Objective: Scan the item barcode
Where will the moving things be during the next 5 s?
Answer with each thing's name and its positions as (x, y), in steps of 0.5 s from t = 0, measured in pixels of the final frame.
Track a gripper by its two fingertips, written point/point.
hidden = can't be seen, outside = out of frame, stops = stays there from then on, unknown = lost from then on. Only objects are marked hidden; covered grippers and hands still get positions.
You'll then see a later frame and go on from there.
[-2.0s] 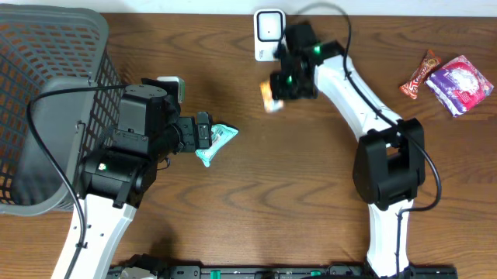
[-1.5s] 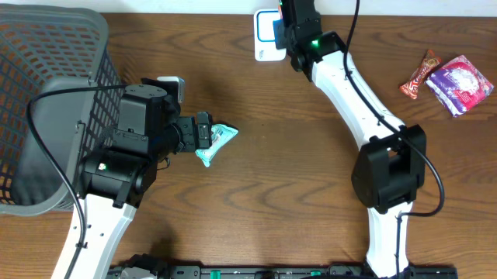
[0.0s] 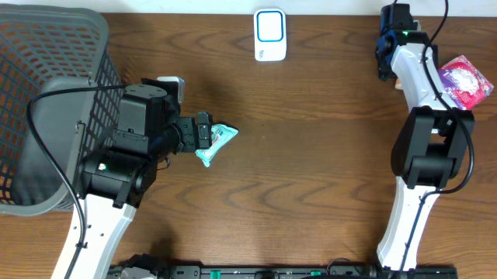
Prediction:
teal pouch: (215, 143) (215, 143) (215, 143) (215, 143) (215, 143) (215, 143) (215, 143) (215, 143) (215, 143) (217, 146) (251, 105)
robot's right gripper: (398, 68)/(436, 63) (326, 47)/(366, 40) (252, 94)/(285, 79) (243, 104)/(276, 95) (217, 119)/(247, 115) (201, 138)/(230, 139) (206, 135)/(232, 141) (204, 137)/(229, 146) (207, 139)/(225, 147) (220, 141)/(221, 142) (248, 102)/(248, 103)

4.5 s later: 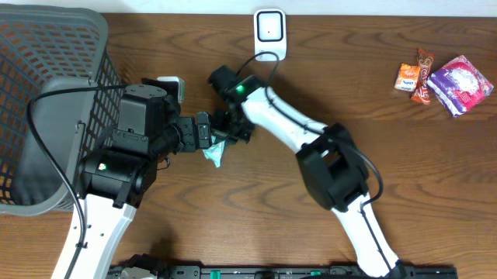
teal pouch: (217, 146) (251, 105) (254, 108) (277, 81) (264, 16) (299, 22) (360, 37) (411, 59) (422, 103) (422, 108) (422, 109)
robot's right gripper: (220, 141)/(221, 142) (248, 102)/(248, 103) (254, 106)/(254, 107) (279, 72)/(280, 72) (271, 10)/(273, 10) (285, 4)/(286, 4) (336, 2)/(338, 2) (436, 44)/(439, 44) (408, 62)/(449, 67) (374, 42)/(424, 46) (310, 111)/(355, 100)

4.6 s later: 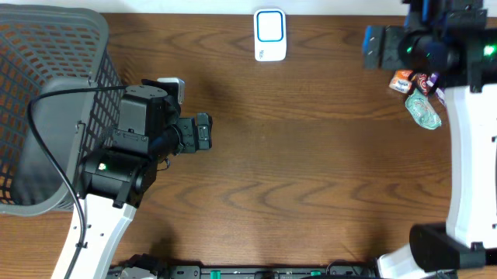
robot's right gripper: (363, 48)/(413, 50) (303, 129)/(348, 115) (304, 173)/(347, 157) (305, 173)/(347, 157) (302, 164)/(345, 148) (315, 156)/(357, 141) (339, 169)/(378, 160) (340, 163)/(381, 152) (343, 162)/(383, 155) (348, 161)/(389, 156) (348, 161)/(390, 155)

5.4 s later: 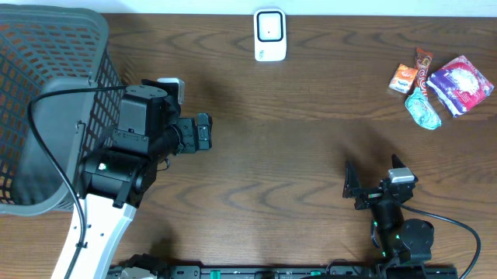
robot's left gripper: (170, 122)/(211, 121) (170, 122)/(211, 121) (168, 127)/(209, 126) (162, 148)/(200, 146) (154, 156)/(191, 156) (154, 158)/(190, 161) (148, 158)/(187, 163) (136, 159)/(177, 160) stops

